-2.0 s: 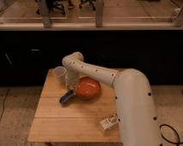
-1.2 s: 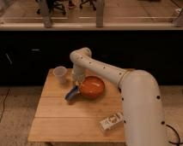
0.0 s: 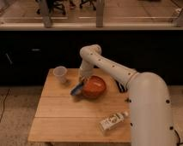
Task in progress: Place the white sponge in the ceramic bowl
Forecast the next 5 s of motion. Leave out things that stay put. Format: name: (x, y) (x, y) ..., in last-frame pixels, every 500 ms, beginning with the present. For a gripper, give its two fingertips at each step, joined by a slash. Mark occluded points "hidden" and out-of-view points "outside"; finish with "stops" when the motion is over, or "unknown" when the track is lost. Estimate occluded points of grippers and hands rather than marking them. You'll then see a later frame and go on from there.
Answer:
blue and white sponge: (78, 89) (79, 89) (80, 88) (80, 88) (81, 87) (82, 86) (83, 85) (83, 84) (84, 84) stops
robot's right gripper: (82, 84)/(80, 83) (84, 83)/(82, 83) (85, 83)/(83, 82) (85, 82)/(84, 82) (86, 82)/(85, 81) (87, 81)/(86, 80) (88, 81)/(86, 80) (88, 80)/(87, 79) (89, 80)/(88, 79) (90, 80)/(89, 79) (91, 79)/(89, 79)

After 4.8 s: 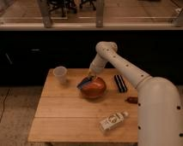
blue and white sponge: (85, 84) (86, 83) (87, 83) (87, 83) (87, 83) (88, 83) stops
robot's right gripper: (90, 79)/(89, 79) (91, 79)/(90, 79) (92, 79)/(91, 79) (93, 79)/(91, 78) (93, 79)/(92, 78) (94, 79)/(92, 78) stops

